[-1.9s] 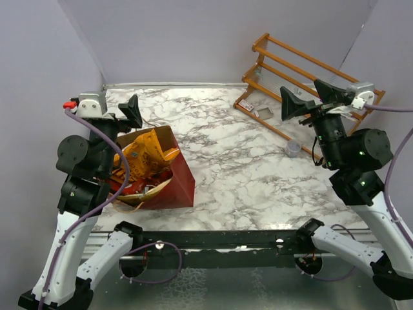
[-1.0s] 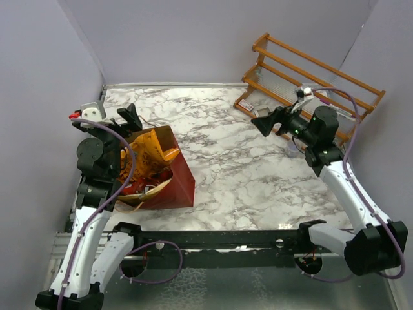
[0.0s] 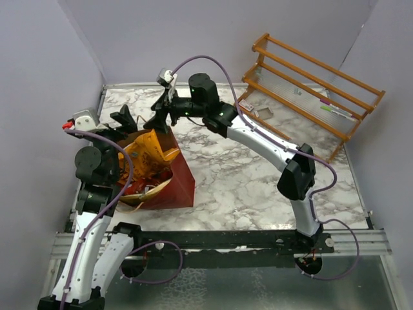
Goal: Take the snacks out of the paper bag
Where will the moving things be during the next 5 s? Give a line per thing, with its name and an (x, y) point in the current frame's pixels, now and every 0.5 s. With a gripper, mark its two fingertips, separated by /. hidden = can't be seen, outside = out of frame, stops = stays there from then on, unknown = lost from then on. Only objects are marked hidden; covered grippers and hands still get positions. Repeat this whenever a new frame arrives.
red paper bag: (152, 170) (154, 172) (181, 159) (179, 159) (179, 159) (178, 158) (177, 158) (170, 157) stops
orange Kettle chips bag: (143, 158) (141, 164) (175, 144) (176, 144) (176, 144) (173, 140) (184, 77) (249, 79) (231, 112) (235, 133) (242, 137)
tan chips bag: (143, 194) (142, 199) (157, 170) (156, 170) (156, 170) (155, 171) (154, 171) (145, 169) stops
red chips bag: (137, 185) (136, 191) (163, 160) (163, 161) (163, 161) (165, 162) (165, 160) (157, 158) stops
robot's left gripper: (97, 113)/(125, 104) (91, 104)/(119, 94) (110, 104)/(137, 97) (100, 136)/(126, 124) (106, 156)/(128, 143) (118, 155)/(124, 151) (121, 150)/(121, 150) (112, 140)/(112, 140) stops
robot's right gripper: (143, 126)/(150, 111) (151, 113)/(151, 113) (208, 113)/(208, 113) (208, 113)/(225, 105) (184, 137)/(200, 122) (178, 142)/(179, 142) (198, 87)/(198, 87) (241, 94)/(241, 94) (229, 109)/(229, 109) (251, 146)/(258, 149) (238, 114)/(256, 110)

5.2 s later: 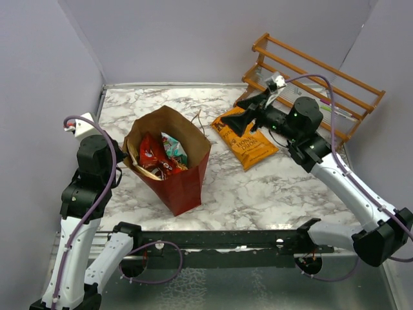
tan chips bag: (145, 169) (148, 170) (152, 170) (154, 170) (161, 155) (163, 136) (219, 121) (231, 138) (232, 109) (224, 92) (225, 129)
red chips bag: (157, 158) (160, 163) (165, 164) (168, 165) (175, 163) (169, 169) (163, 164) stops
robot's right gripper: (222, 117)/(235, 103) (143, 146)/(155, 129) (140, 157)/(152, 146) (134, 160)/(141, 154) (147, 143)/(147, 143) (148, 108)/(148, 108) (241, 75)/(241, 75) (254, 109)/(254, 109) (237, 69)/(237, 69) (222, 58)/(222, 58) (241, 109)/(241, 109)

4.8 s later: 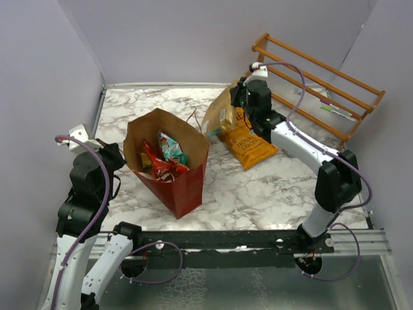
red paper bag: (168, 160) (168, 160) (168, 160) (170, 156) (163, 152) (167, 158) (172, 170) (174, 174) (172, 173) (170, 171) (171, 168)
tan chips bag: (222, 111) (231, 158) (236, 161) stops
red chips bag: (162, 163) (162, 163) (162, 163) (161, 155) (157, 139) (170, 150) (184, 166) (189, 173) (189, 171) (197, 168) (218, 145)
teal snack packet: (172, 149) (172, 149) (172, 149) (175, 147) (173, 144) (179, 147) hidden hidden hidden (184, 162) (185, 161)
robot's left gripper: (115, 143)/(115, 143) (116, 143)/(116, 143) (114, 143)/(114, 143) (114, 128)/(114, 128) (129, 94)/(129, 94) (157, 106)/(157, 106) (176, 121)/(176, 121) (175, 126)/(175, 126) (171, 126)/(171, 126) (155, 125)/(155, 125) (143, 123)/(143, 123)
robot's right gripper: (233, 89)/(233, 89) (261, 152)/(261, 152) (264, 134)/(278, 139) (230, 127)/(242, 120) (232, 134)/(244, 126) (214, 162)/(221, 151) (190, 190)/(196, 181) (194, 180)/(207, 177) (188, 187)/(191, 187) (199, 167)/(199, 167) (228, 140)/(228, 140)

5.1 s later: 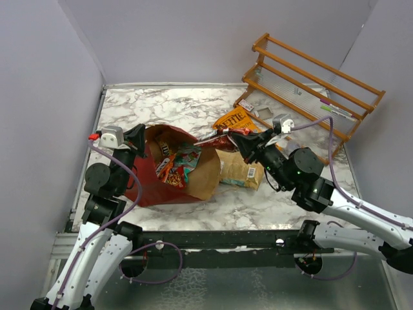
red chips bag: (223, 139) (237, 118) (237, 141) (246, 149) (252, 152) (252, 153) stops
robot's left gripper: (142, 123)/(142, 123) (140, 124)/(140, 124) (140, 125)/(140, 125) (144, 125)/(144, 125) (145, 125)/(145, 125) (145, 125)/(145, 125) (146, 125)/(146, 125) (146, 125)/(146, 125) (152, 138)/(152, 138) (164, 148)/(164, 148) (162, 144)/(162, 144)
robot's right gripper: (234, 131)/(234, 131) (245, 107)/(245, 107) (243, 135)/(243, 135) (249, 159)/(251, 159) (251, 172)/(258, 175) (252, 162)/(268, 169) (229, 148)/(244, 142) (195, 180)/(203, 167) (187, 191)/(197, 179) (184, 178)/(198, 177) (177, 171)/(192, 174)

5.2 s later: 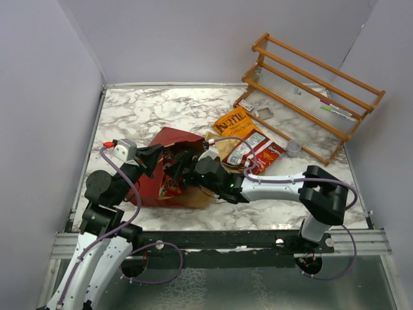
red chips bag: (255, 152) (255, 152) (255, 152) (255, 152) (255, 152) (252, 154) (250, 157) (250, 159) stops
orange Fox's candy bag: (168, 167) (171, 167) (181, 165) (189, 164) (210, 150) (237, 134) (249, 127) (247, 135) (251, 152) stops
teal snack packet: (186, 166) hidden hidden hidden (183, 158) (183, 158) (183, 158) (183, 158) (183, 158) (184, 161) (184, 172)
small red snack packet: (172, 185) (172, 185) (173, 185) (171, 182) (170, 178) (169, 177) (169, 177) (169, 177) (169, 177) (169, 179) (169, 186)
robot's left gripper: (162, 144)/(162, 144) (164, 144)/(164, 144) (162, 143)/(162, 143) (159, 142)/(159, 142) (157, 141)/(157, 141) (156, 141)/(156, 141) (155, 141)/(155, 141) (153, 141)/(153, 141) (154, 141)/(154, 141) (158, 143)/(158, 143) (169, 160)/(169, 160)
robot's right gripper: (166, 170)/(182, 175) (168, 174)/(169, 174) (181, 165)/(181, 165) (189, 163)/(189, 163) (203, 148)/(203, 148) (250, 131)/(250, 131) (245, 114)/(245, 114) (251, 144)/(251, 144) (258, 160)/(259, 161) (260, 161)/(268, 164) (231, 158)/(242, 149)

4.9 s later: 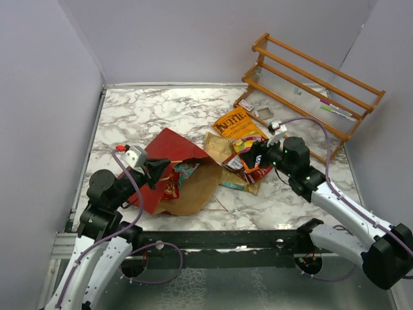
red paper bag: (172, 174) (168, 176) (164, 178) stops
orange Fox's candy bag: hidden hidden hidden hidden hidden (165, 186) (177, 187) (198, 180) (226, 164) (251, 146) (252, 148)
teal snack packet: (185, 172) (183, 173) (182, 174) hidden hidden hidden (170, 177) (174, 178) (177, 176) stops
small red snack packet: (170, 185) (167, 188) (166, 191) hidden hidden hidden hidden (160, 190) stops
robot's left gripper: (169, 159)/(169, 159) (166, 162)/(166, 162) (168, 162)/(168, 162) (166, 163)/(166, 163) (166, 163)/(166, 163) (165, 163)/(165, 163) (159, 159)/(159, 159) (158, 159)/(158, 159) (157, 158)/(157, 158) stops
robot's right gripper: (241, 154)/(253, 148) (202, 211)/(200, 184) (179, 195)/(175, 181) (167, 184)/(163, 175) (162, 182)/(160, 177) (171, 180)/(171, 180) (189, 187)/(189, 187) (208, 169)/(208, 169) (240, 150)/(240, 150) (263, 136)/(263, 136) (267, 135)/(267, 135)

